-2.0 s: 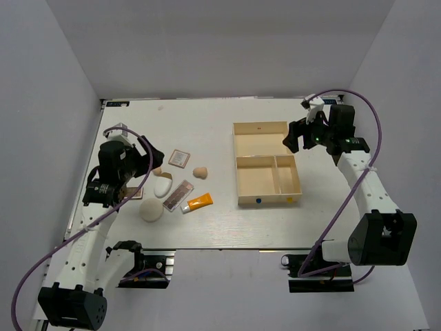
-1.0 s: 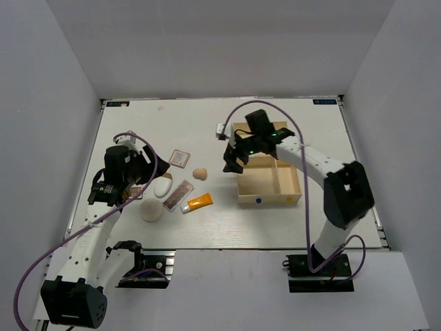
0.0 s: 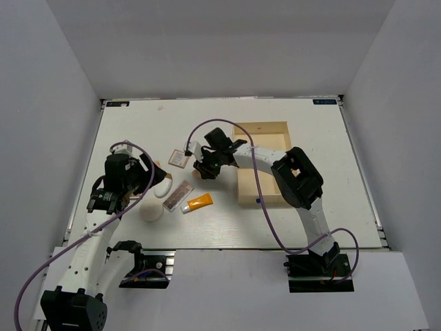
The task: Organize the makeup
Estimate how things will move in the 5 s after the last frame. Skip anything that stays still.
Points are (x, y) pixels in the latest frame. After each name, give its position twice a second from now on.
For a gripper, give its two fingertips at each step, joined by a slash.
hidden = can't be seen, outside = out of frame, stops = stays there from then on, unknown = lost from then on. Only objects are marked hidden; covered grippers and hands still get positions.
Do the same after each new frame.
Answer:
beige makeup sponge: (200, 173) (198, 157) (227, 127) (261, 136) (266, 146) (267, 143) (265, 137) stops
beige makeup sponge: (156, 169) (156, 169) hidden (156, 169) (157, 168) (161, 158) (220, 130) (266, 151) (276, 136) (278, 133) (278, 133)
robot's left gripper: (150, 181)/(165, 172) (151, 178)/(166, 170) (148, 174)/(164, 166) (147, 170)/(162, 164) (150, 172)/(161, 168) (162, 157)/(165, 156) (223, 131)/(225, 131) (252, 138)/(261, 138) (239, 141)/(242, 140) (180, 172)/(188, 168) (146, 217)/(157, 200)
robot's right gripper: (203, 177)/(204, 172) (203, 159)/(203, 157) (238, 126)/(239, 124) (259, 139)/(267, 130) (262, 144)/(273, 134) (268, 136)/(276, 130) (275, 145)/(275, 145) (284, 140)/(286, 140) (282, 146)/(283, 146) (272, 154)/(273, 154) (270, 158)/(270, 157)

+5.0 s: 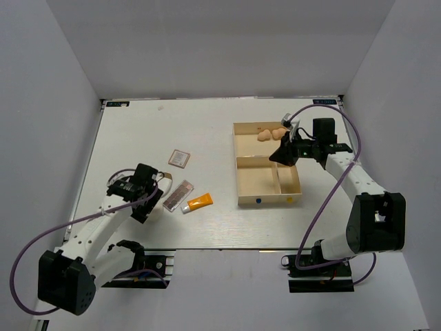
round cream powder puff: (151, 210) (151, 210) (152, 209) (171, 167) (214, 127) (260, 127) (269, 150) stops
robot's left gripper: (146, 215)/(158, 199) (148, 224)/(154, 212) (154, 217)/(155, 215) (156, 170)/(156, 170) (212, 134)/(212, 134) (253, 133)/(255, 131) (247, 134)/(256, 129) (203, 131)/(203, 131) (148, 185)/(163, 171) (137, 202)/(150, 184) (137, 206)/(149, 187)
robot's right gripper: (270, 158)/(270, 157) (270, 161)/(270, 160) (270, 160)/(271, 160) (270, 161)/(271, 160) (277, 156)/(278, 155) (290, 149)/(291, 148) (284, 153)/(288, 150) (245, 178)/(245, 172) (210, 199)/(207, 186) (200, 210)/(195, 197) (197, 205)/(194, 198)

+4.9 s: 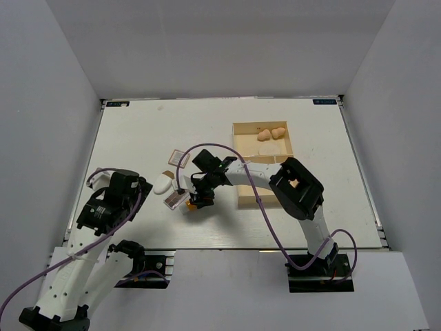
orange tube with white cap: (196, 204) (205, 191) (242, 173) (254, 179) (257, 181) (257, 181) (257, 181) (257, 181) (259, 178) stops
white oval bottle with brown cap: (164, 183) (164, 183) (164, 183) (164, 183) (164, 184) (165, 187) (201, 159) (237, 169) (252, 183) (252, 188) (252, 188)
robot's left gripper: (137, 205)/(148, 186) (145, 209)/(157, 192) (151, 189)/(168, 179) (153, 177)/(173, 177) (158, 177)/(177, 181) (162, 179)/(176, 182) (196, 148)/(208, 150) (248, 162)/(256, 163) (249, 162)/(261, 164) (236, 154)/(239, 154) (186, 184)/(186, 184)
robot's right gripper: (197, 208)/(194, 196) (207, 195)/(206, 193) (240, 173)/(240, 171) (258, 178)/(266, 163) (262, 173)/(272, 159) (266, 171)/(276, 157) (269, 168)/(278, 157) (279, 159)/(290, 150) (275, 163)/(287, 151) (266, 162)/(268, 157) (222, 162)/(226, 151)

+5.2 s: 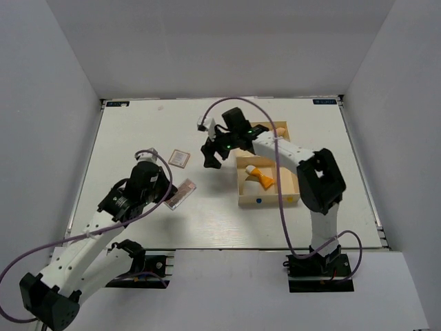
small square pink compact: (179, 159) (179, 159) (179, 159) (178, 159) (177, 158) (181, 141) (245, 143) (285, 159) (292, 161) (293, 166) (288, 174)
robot's left gripper: (176, 189)/(176, 189) (169, 199)/(170, 198) (170, 200)/(171, 199) (171, 199)/(172, 198) (172, 199)/(172, 198) (170, 202)/(180, 197) (171, 196)/(191, 198) (171, 190)/(191, 196) stops
robot's right gripper: (204, 165)/(211, 150) (186, 168)/(194, 152) (184, 169)/(191, 154) (181, 169)/(188, 154) (180, 168)/(185, 154) (184, 155)/(190, 141) (252, 145)/(262, 131) (293, 173)/(298, 154) (303, 165)/(301, 148) (305, 167)/(299, 151) (300, 169)/(292, 153)

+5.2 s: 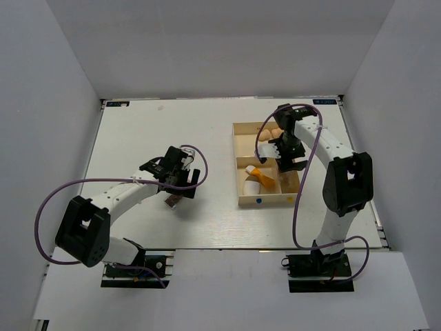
long pink eyeshadow palette: (180, 194) (180, 194) (180, 194) (180, 194) (206, 176) (256, 160) (287, 159) (289, 166) (286, 172) (286, 176) (285, 180)
robot's left gripper: (172, 189)/(192, 194) (172, 189)/(192, 195) (175, 186)/(194, 193) (179, 187)/(190, 192) (200, 174)/(211, 178) (257, 152)/(265, 152) (288, 155)/(298, 151) (280, 162)/(292, 157) (281, 167)/(292, 162) (282, 164)/(297, 156) (239, 143)/(240, 143)
robot's right gripper: (301, 170)/(293, 152) (290, 152)/(288, 134) (278, 164)/(282, 150) (274, 165)/(279, 151) (282, 142)/(287, 136) (307, 123)/(307, 123) (320, 123)/(320, 123) (322, 124)/(322, 124) (322, 125)/(322, 125) (321, 125)/(321, 125) (298, 135)/(317, 128)

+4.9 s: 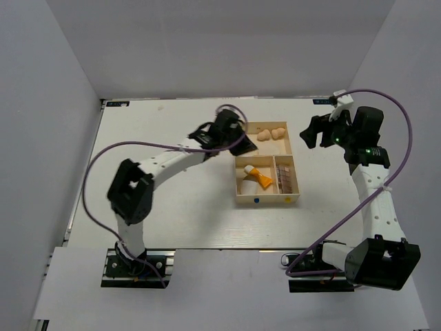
long brown eyeshadow palette: hidden (126, 193) (126, 193) (126, 193) (134, 189) (190, 158) (252, 150) (286, 163) (288, 174) stops
robot's left gripper: (255, 147)/(255, 147) (151, 169)/(164, 151) (126, 198)/(133, 178) (128, 203)/(134, 185) (132, 200)/(136, 187) (193, 166)/(201, 157) (259, 153)/(269, 148) (283, 171)/(295, 168) (281, 178)/(294, 175) (280, 175)/(297, 171) (240, 148)/(258, 143)
robot's right gripper: (301, 133)/(320, 127) (293, 142)/(306, 135) (292, 144)/(305, 137) (291, 145)/(304, 138) (291, 145)/(304, 138) (294, 143)/(301, 140) (301, 140)/(309, 136) (302, 141)/(311, 138) (303, 142)/(312, 138) (302, 142)/(313, 138) (300, 144)/(319, 138)

